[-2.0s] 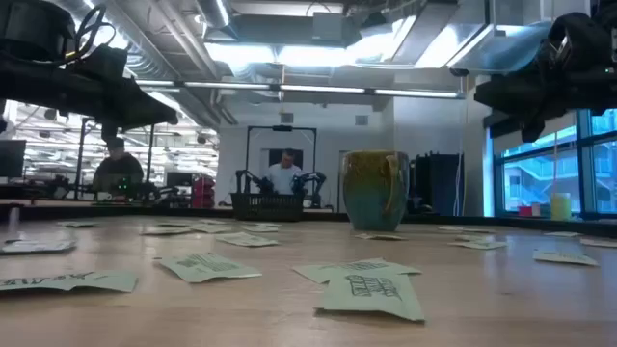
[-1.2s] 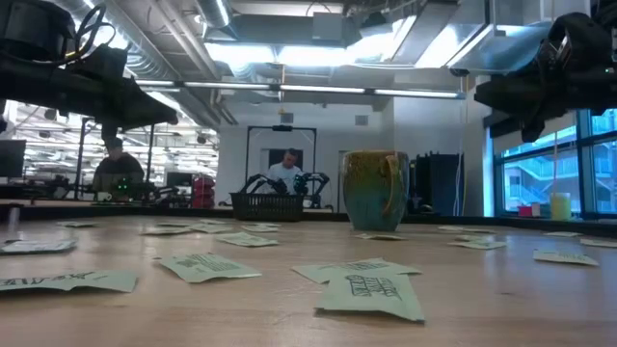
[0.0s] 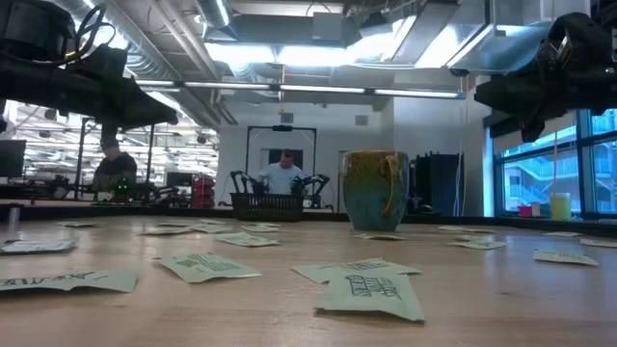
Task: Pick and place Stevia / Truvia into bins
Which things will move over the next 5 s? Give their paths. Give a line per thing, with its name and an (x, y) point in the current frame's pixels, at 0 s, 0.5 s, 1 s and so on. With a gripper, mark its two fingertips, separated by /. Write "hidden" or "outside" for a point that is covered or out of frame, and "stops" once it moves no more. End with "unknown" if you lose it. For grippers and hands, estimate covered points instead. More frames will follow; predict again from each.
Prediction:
green stevia packet: (268, 225) (268, 225) (268, 225) (268, 225) (268, 225) (268, 225) (268, 225) (270, 224) (276, 223) (277, 205) (273, 167)
robot's left gripper: (175, 118)/(176, 116) (175, 118)/(176, 116) (175, 118)/(176, 116) (175, 119)/(177, 114) (194, 77)/(197, 71) (247, 148)/(247, 146) (257, 191)/(259, 192) (250, 220)/(253, 222) (252, 235)/(254, 236) (263, 210)/(263, 210) (262, 158)/(262, 158)
robot's right gripper: (476, 90)/(474, 97) (476, 90)/(474, 96) (473, 97)/(474, 102) (474, 101)/(476, 106) stops

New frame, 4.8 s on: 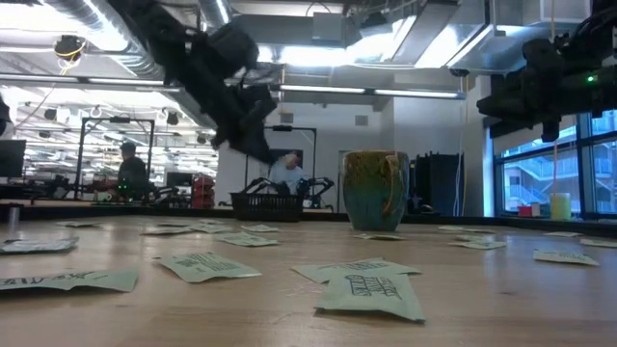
green stevia packet: (281, 162) (260, 174) (266, 187) hidden hidden hidden hidden hidden hidden hidden hidden
robot's left gripper: (270, 162)/(270, 162) (250, 177)/(250, 177) (260, 194)/(260, 194) (260, 202)/(261, 202) (263, 184)/(266, 184) (265, 129)/(266, 128) (234, 148)/(229, 147) (236, 177)/(232, 179) (229, 190)/(227, 192) (230, 195)/(230, 197) (221, 223)/(221, 225)

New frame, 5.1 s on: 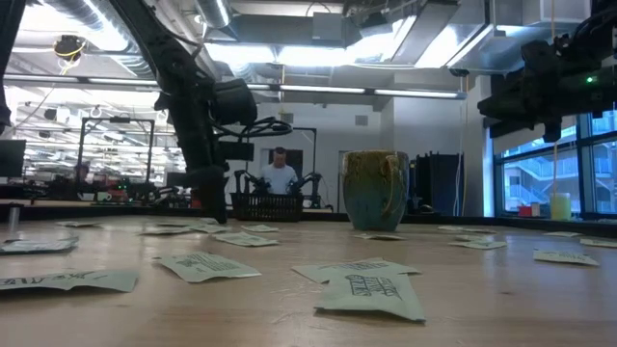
green stevia packet: (211, 221) (210, 219) (227, 198) (244, 177) hidden hidden hidden hidden hidden hidden hidden
robot's left gripper: (221, 224)/(221, 226) (214, 230)/(214, 230) (222, 213)/(222, 213) (258, 171)/(258, 171) (274, 158)/(275, 158) (274, 189)/(274, 189) (273, 190)/(274, 189) (290, 150)/(291, 149) (273, 157)/(271, 157) (267, 200)/(263, 201) (257, 228)/(254, 229)

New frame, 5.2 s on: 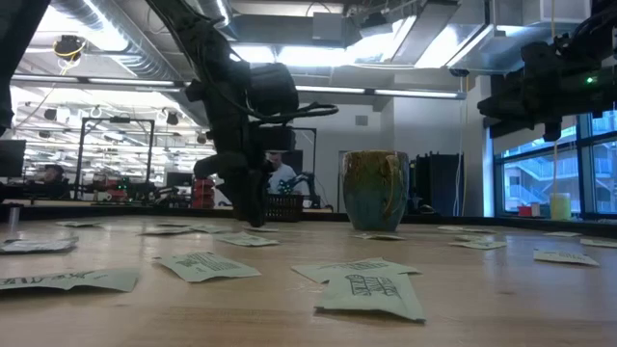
green stevia packet: (260, 228) (260, 228) (248, 228) (225, 228) (225, 228) (224, 228) (223, 228) (245, 184) (255, 180) (259, 186) (263, 191)
green stevia packet: (210, 228) (210, 228) (208, 228) (204, 228) (204, 228) (204, 228) (204, 228) (188, 228) stops
robot's left gripper: (251, 233)/(248, 234) (246, 236)/(245, 236) (252, 203)/(252, 203) (252, 172)/(250, 171) (239, 218)/(235, 217) (229, 238)/(225, 238) (225, 237)/(224, 237) (246, 188)/(246, 188) (276, 149)/(276, 149) (262, 184)/(262, 184) (259, 189)/(259, 189)

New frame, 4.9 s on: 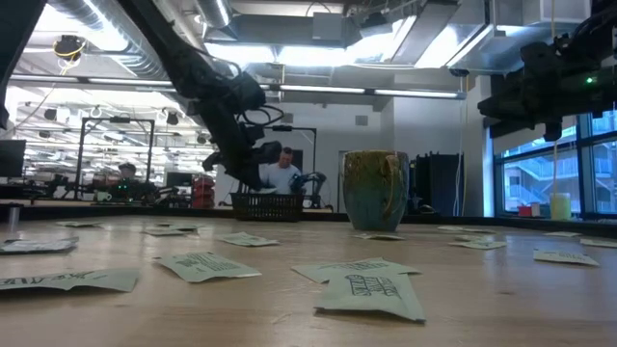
green stevia packet: (452, 227) (452, 227) (452, 227) (452, 227) (452, 227) (452, 227) (453, 227) (453, 227) (418, 172) (361, 106) (340, 84)
robot's left gripper: (259, 189)/(259, 189) (257, 189)/(261, 189) (311, 143)/(313, 140) (336, 64)/(337, 60) (331, 83)/(332, 78) (334, 79)/(335, 74) (334, 79)/(335, 74) (334, 79)/(335, 74) (314, 104)/(316, 101) (303, 118)/(308, 113) (320, 95)/(326, 83)
robot's right gripper: (477, 106)/(480, 110) (476, 104)/(478, 109) (477, 84)/(479, 90) (459, 135)/(465, 138) (453, 192)/(458, 192) (451, 215)/(457, 216) (459, 236)/(464, 236) (459, 235)/(460, 235) (420, 167)/(420, 167) (364, 102)/(364, 102) (343, 79)/(343, 79)

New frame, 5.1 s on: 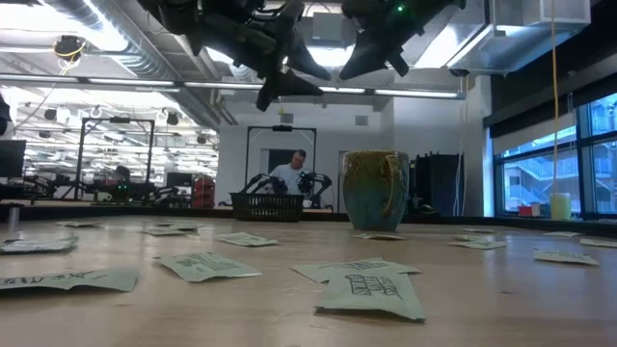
green stevia packet: (336, 79) (331, 76) (331, 76) (328, 79) (312, 104) (287, 145) (262, 186) hidden hidden hidden hidden
robot's left gripper: (322, 91)/(329, 78) (324, 85)/(331, 71) (324, 83)/(328, 76) (325, 81)/(325, 80) (298, 117)/(298, 116) (264, 160)/(265, 159) (258, 186)/(258, 186) (256, 186)/(260, 185) (274, 176)/(278, 174) (278, 173)/(281, 171) (278, 173)/(281, 171)
robot's right gripper: (342, 78)/(342, 78) (338, 73)/(338, 73) (337, 72)/(337, 72) (334, 68)/(336, 70) (373, 93)/(379, 98) (408, 131)/(417, 132) (424, 152)/(433, 152) (454, 185)/(464, 184) (471, 215)/(481, 215) (479, 232)/(487, 232) (485, 235)/(486, 235)

